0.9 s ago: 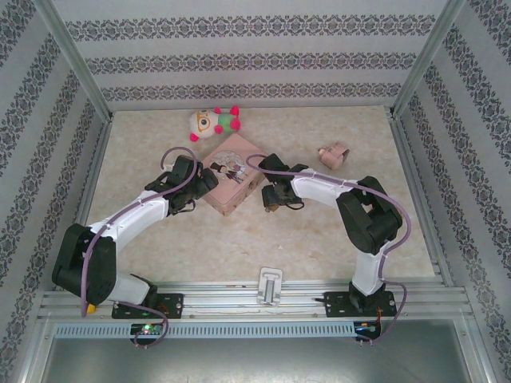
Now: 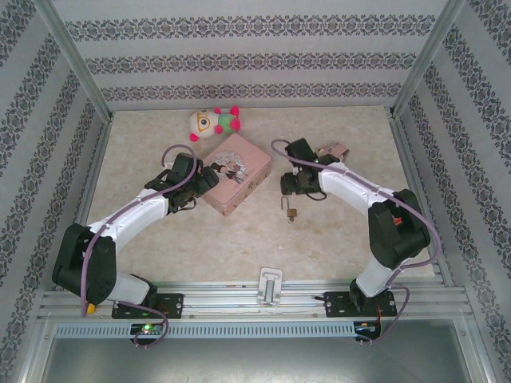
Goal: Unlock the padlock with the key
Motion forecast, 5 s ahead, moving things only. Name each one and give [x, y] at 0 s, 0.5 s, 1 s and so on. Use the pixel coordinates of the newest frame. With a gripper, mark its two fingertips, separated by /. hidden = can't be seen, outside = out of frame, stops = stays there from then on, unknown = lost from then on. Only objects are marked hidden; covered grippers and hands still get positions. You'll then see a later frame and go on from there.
robot's left gripper: [190, 193]/[211, 179] [194, 192]/[213, 179] [197, 194]/[212, 184] [198, 186]/[205, 182] [198, 181]/[204, 178] [200, 176]/[206, 173] [199, 174]/[207, 170] [195, 175]/[210, 166] [158, 167]/[184, 154] [136, 189]/[166, 182] [140, 187]/[170, 184]
robot's right gripper: [288, 189]/[304, 187] [260, 145]/[274, 144] [257, 156]/[267, 155] [263, 167]/[271, 167] [266, 183]/[275, 183] [267, 190]/[275, 190] [265, 192]/[274, 192] [261, 194]/[276, 194] [292, 180]/[313, 181] [328, 181]/[357, 187] [335, 182]/[365, 184]

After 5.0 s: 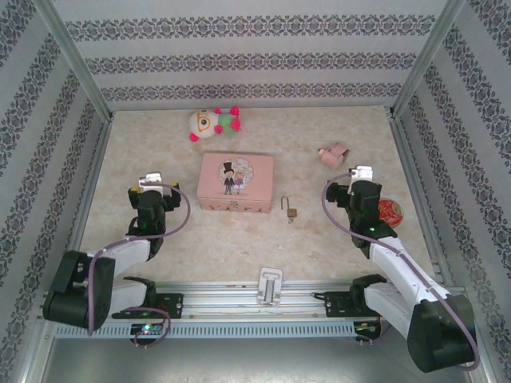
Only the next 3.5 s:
robot's left gripper: [141, 187]/[170, 184] [149, 181]/[177, 180] [156, 178]/[181, 180] stops
robot's right gripper: [335, 181]/[365, 183] [340, 181]/[370, 184] [343, 183]/[372, 187] [337, 181]/[365, 183] [338, 179]/[365, 183] [326, 172]/[353, 170] [334, 171]/[361, 173] [335, 171]/[362, 173]

